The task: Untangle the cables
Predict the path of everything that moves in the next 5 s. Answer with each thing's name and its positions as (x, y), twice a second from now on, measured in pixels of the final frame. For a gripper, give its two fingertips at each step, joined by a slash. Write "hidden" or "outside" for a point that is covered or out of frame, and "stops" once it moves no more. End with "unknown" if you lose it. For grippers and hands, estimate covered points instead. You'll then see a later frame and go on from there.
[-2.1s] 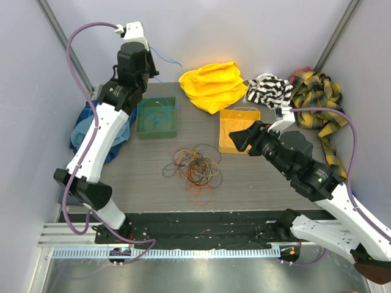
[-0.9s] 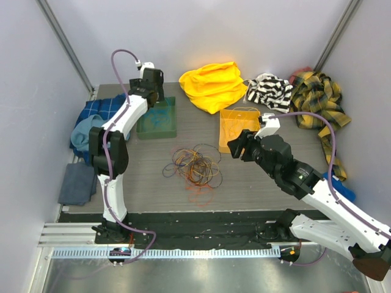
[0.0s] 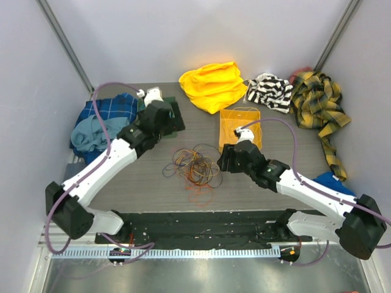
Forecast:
multicoloured cable tangle: (196, 170) (196, 170) (196, 170) (198, 171) (209, 174) stops
yellow cable: (194, 165) (194, 165) (194, 166) (196, 168) (204, 170) stops
robot's left gripper: (157, 126)/(179, 120) (150, 153)/(171, 147) (142, 163)/(162, 155) (139, 168)/(159, 159) (142, 168)/(162, 160) (145, 158)/(166, 151) (155, 160)/(173, 154) (158, 166)/(176, 159) (179, 159)/(188, 156) (183, 163)/(190, 163) (186, 164)/(188, 164)
robot's right gripper: (219, 162)/(230, 161) (207, 163)/(217, 162) (183, 165)/(193, 162) (190, 173)/(199, 170) (217, 172)/(218, 172) (210, 161)/(222, 159) (224, 159)/(235, 158) (225, 170)/(235, 170) (212, 162)/(220, 161) (214, 161)/(222, 160) (217, 164)/(226, 163)

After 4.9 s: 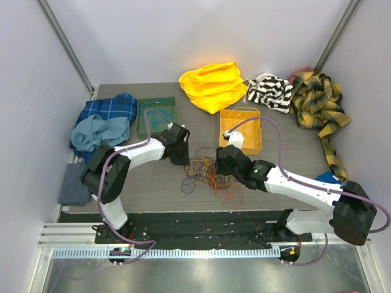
multicoloured cable tangle: (210, 173) (210, 173) (207, 173) (206, 173) (206, 173) (206, 173) (197, 170) (191, 171) (191, 173) (191, 173) (193, 164)
yellow cable: (204, 170) (203, 169) (196, 167) (195, 167) (195, 167) (196, 167) (186, 146) (179, 138) (180, 139) (180, 139) (182, 129)
robot's left gripper: (185, 164)/(189, 164) (184, 161)/(184, 161) (172, 118)/(172, 118) (165, 135)/(187, 137) (168, 159)/(185, 161) (177, 162)/(177, 162) (166, 111)/(167, 111) (171, 98)/(172, 98) (176, 100)/(176, 100) (177, 100)/(177, 100) (167, 107)/(167, 107)
robot's right gripper: (216, 164)/(225, 163) (218, 164)/(227, 163) (215, 163)/(224, 162) (209, 163)/(218, 161) (211, 162)/(220, 161) (213, 162)/(222, 161) (213, 162)/(221, 161) (198, 161)/(208, 157) (176, 157)/(189, 150) (165, 150)/(177, 144) (182, 122)/(182, 122)

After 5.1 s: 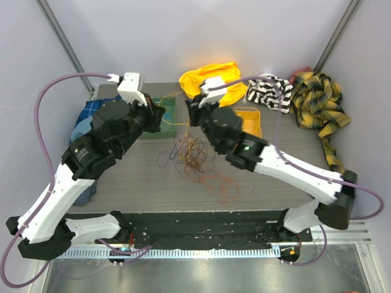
multicoloured cable tangle: (194, 160) (212, 157) (207, 161) (204, 166) (203, 169) (203, 170) (203, 170) (203, 170) (197, 170) stops
yellow cable: (182, 125) (203, 118) (199, 137) (193, 153) (187, 155) (184, 152) (183, 149) (186, 147) (219, 124) (232, 122) (238, 128)
robot's left gripper: (164, 108)/(164, 108) (165, 118)/(171, 118) (147, 131)/(171, 131) (140, 151)/(162, 147) (155, 155)/(173, 156) (168, 160)/(184, 161) (180, 159)/(195, 160) (182, 158)/(182, 158) (165, 177)/(165, 177) (163, 175)/(163, 174) (162, 172)/(162, 172)
robot's right gripper: (189, 99)/(189, 99) (210, 83)/(210, 83) (194, 104)/(194, 104) (183, 105)/(183, 105) (179, 135)/(179, 135) (178, 123)/(178, 123) (176, 122)/(176, 122) (180, 119)/(180, 119) (210, 88)/(210, 88) (222, 91)/(222, 91) (238, 95)/(238, 95)

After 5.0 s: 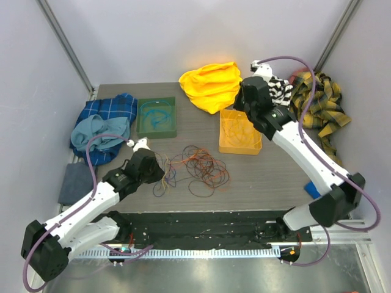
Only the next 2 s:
robot's left gripper: (162, 172)/(163, 172) (162, 176)/(163, 176) (162, 177)/(163, 176) (149, 174)/(169, 169) (148, 167)/(169, 162)
robot's right gripper: (239, 97)/(239, 97) (242, 109)/(243, 109) (241, 115)/(254, 117) (220, 134)/(235, 134) (214, 157)/(234, 153)

